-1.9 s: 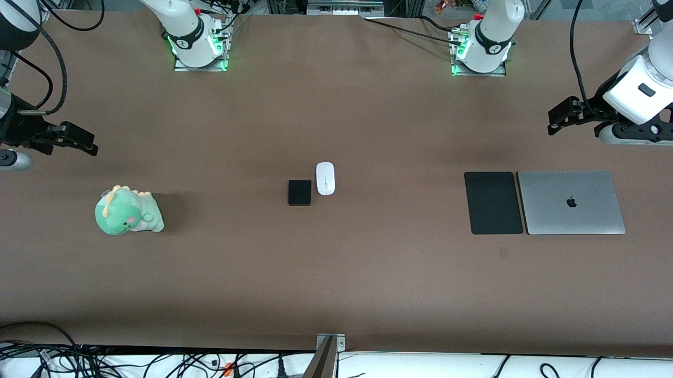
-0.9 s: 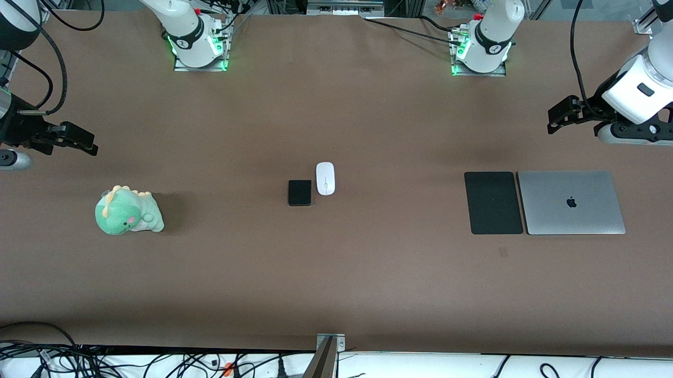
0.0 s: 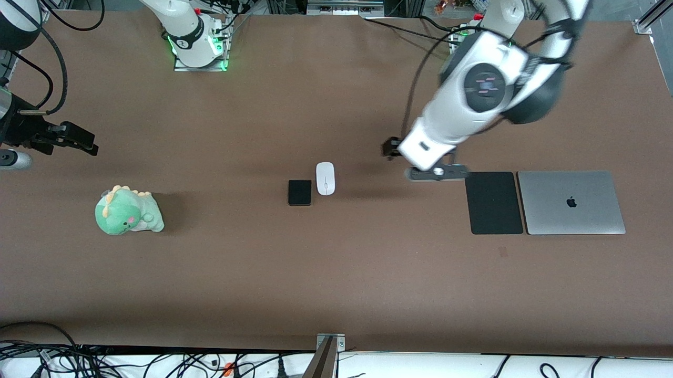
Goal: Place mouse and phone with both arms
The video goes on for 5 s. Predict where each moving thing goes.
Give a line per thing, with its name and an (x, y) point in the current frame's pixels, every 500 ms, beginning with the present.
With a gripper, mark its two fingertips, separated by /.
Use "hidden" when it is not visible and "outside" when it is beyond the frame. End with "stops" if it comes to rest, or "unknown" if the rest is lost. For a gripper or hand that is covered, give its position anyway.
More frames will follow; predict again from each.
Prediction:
white computer mouse: (326, 178) (326, 178) (326, 178) (326, 178) (326, 178) (328, 184) (371, 202) hidden (493, 202) stops
robot's left gripper: (390, 156)/(424, 155) (314, 150)/(343, 149) (311, 162)/(337, 161) (311, 167)/(337, 167) (311, 172)/(333, 171) (315, 177)/(332, 176) (353, 193)/(372, 193) (437, 198)/(457, 201) (486, 194)/(504, 196) (484, 194)/(501, 196) (488, 199)/(516, 202)
robot's right gripper: (54, 151)/(95, 152) (54, 151)/(95, 152) (54, 151)/(95, 152) (54, 151)/(95, 152) (54, 151)/(94, 152) (54, 151)/(94, 152) (54, 151)/(94, 152) (62, 153)/(102, 153) (122, 162)/(160, 164) (208, 183)/(242, 186) (258, 198)/(288, 201)

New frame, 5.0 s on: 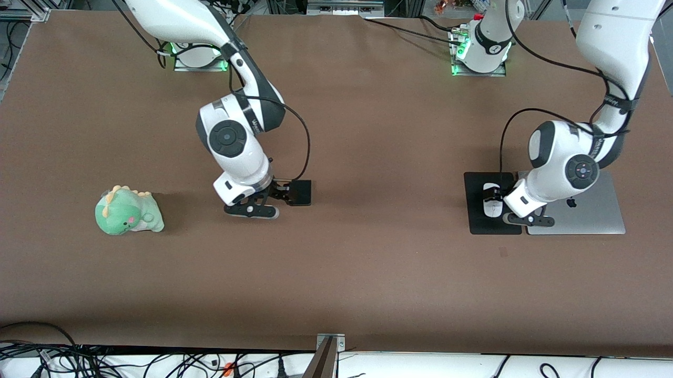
small black phone: (300, 192) (300, 192) (300, 192) (300, 192) (300, 192) (298, 192) (260, 208) (204, 222) (193, 221) stops
robot's left gripper: (486, 198)/(513, 201) (524, 200)/(558, 204) (559, 154)/(602, 160) (554, 133)/(596, 140) (559, 127)/(603, 133) (558, 127)/(601, 131) (559, 128)/(602, 131) (560, 128)/(603, 131) (560, 128)/(603, 131) (568, 127)/(613, 130) (570, 127)/(615, 130)
robot's right gripper: (256, 198)/(286, 201) (280, 199)/(308, 199) (287, 197)/(313, 195) (287, 195)/(313, 194) (289, 195)/(311, 193) (284, 193)/(306, 192) (242, 209)/(266, 206) (187, 223)/(211, 222) (178, 222)/(200, 222) (176, 221)/(203, 221) (166, 223)/(196, 223)

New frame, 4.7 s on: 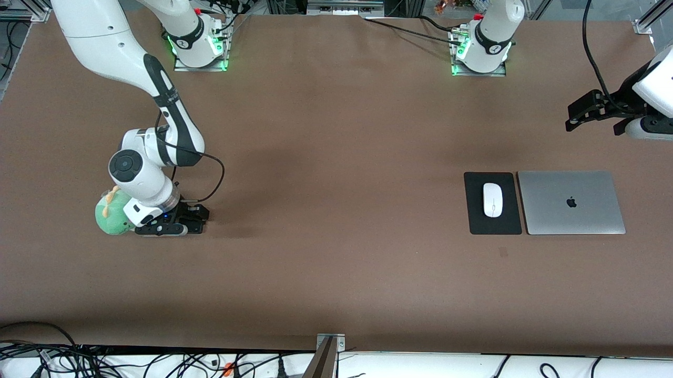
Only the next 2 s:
robot's right gripper: (174, 222)/(202, 222) (157, 220)/(187, 219) (114, 192)/(146, 190) (56, 158)/(95, 156) (31, 157)/(75, 155)

